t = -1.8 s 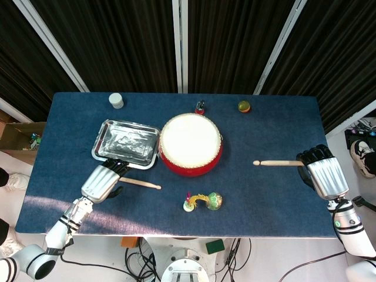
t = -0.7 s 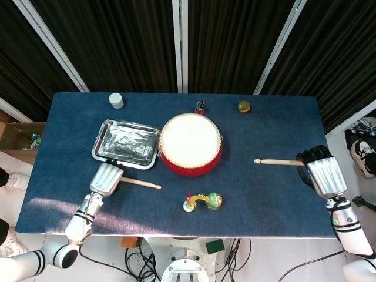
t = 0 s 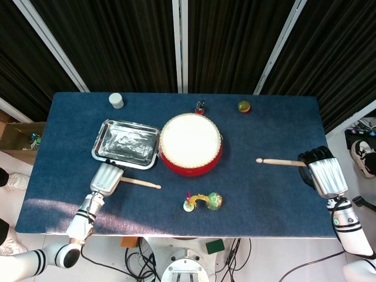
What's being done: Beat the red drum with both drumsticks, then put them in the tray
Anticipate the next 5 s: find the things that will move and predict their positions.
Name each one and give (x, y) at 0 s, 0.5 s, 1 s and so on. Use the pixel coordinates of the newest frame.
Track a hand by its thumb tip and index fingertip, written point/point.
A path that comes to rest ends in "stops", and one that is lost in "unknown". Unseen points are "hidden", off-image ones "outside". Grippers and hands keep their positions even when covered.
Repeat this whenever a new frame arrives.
wooden drumstick: (130, 181) (126, 182) (120, 178) (114, 154) (132, 144) (150, 140) (141, 133) (152, 140) (130, 136) (116, 136) (113, 136)
wooden drumstick: (297, 163) (299, 162) (294, 157) (261, 140) (244, 136) (233, 123) (232, 135) (231, 122) (228, 138) (254, 135) (270, 136)
left robot hand: (118, 185)/(125, 170) (114, 185)/(119, 172) (107, 182)/(112, 171) (102, 158)/(104, 147) (119, 147)/(123, 136) (136, 143)/(141, 131) (128, 137)/(132, 125) (137, 143)/(143, 131) (117, 140)/(120, 129) (101, 141)/(105, 129) (98, 141)/(102, 128)
right robot hand: (300, 167)/(299, 157) (302, 166)/(301, 156) (298, 161)/(297, 151) (271, 143)/(266, 131) (252, 139)/(246, 127) (243, 126)/(237, 113) (238, 138)/(231, 127) (240, 125)/(234, 113) (234, 141)/(227, 130) (258, 138)/(252, 126) (273, 140)/(269, 127)

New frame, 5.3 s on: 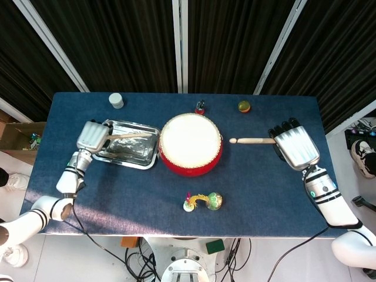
wooden drumstick: (121, 136) (122, 145) stops
wooden drumstick: (273, 141) (263, 142) (232, 138) (206, 135) (196, 134) (192, 134) (189, 135) (188, 136) (187, 137) (183, 136) (155, 131)
left robot hand: (109, 140)/(112, 127) (106, 140)/(112, 121) (123, 145)/(127, 124) (147, 150)/(153, 129) (165, 150)/(173, 130) (172, 148)/(178, 132) (176, 145)/(180, 132) (176, 141)/(176, 134) (175, 142)/(175, 135) (172, 141)/(171, 135) (143, 138)/(142, 131)
right robot hand: (274, 145)/(270, 132) (269, 146)/(262, 133) (239, 141)/(232, 129) (214, 138)/(206, 125) (203, 137)/(196, 125) (198, 137)/(191, 124) (195, 137)/(188, 125) (195, 139)/(187, 126) (196, 139)/(189, 125) (205, 143)/(194, 120) (230, 146)/(218, 117)

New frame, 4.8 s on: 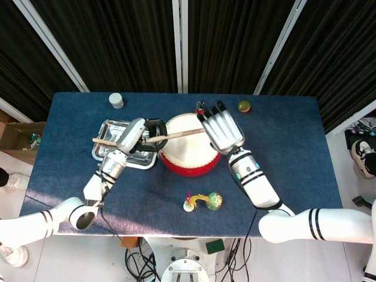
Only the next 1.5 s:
wooden drumstick: (179, 135) (117, 126) (117, 136) (119, 138)
left robot hand: (166, 140)/(165, 134) (107, 135)/(107, 127) (107, 141)/(107, 134) (106, 143)/(107, 132)
right robot hand: (211, 145)/(199, 116) (257, 148)/(248, 118) (282, 156)/(277, 127) (293, 161)/(290, 131)

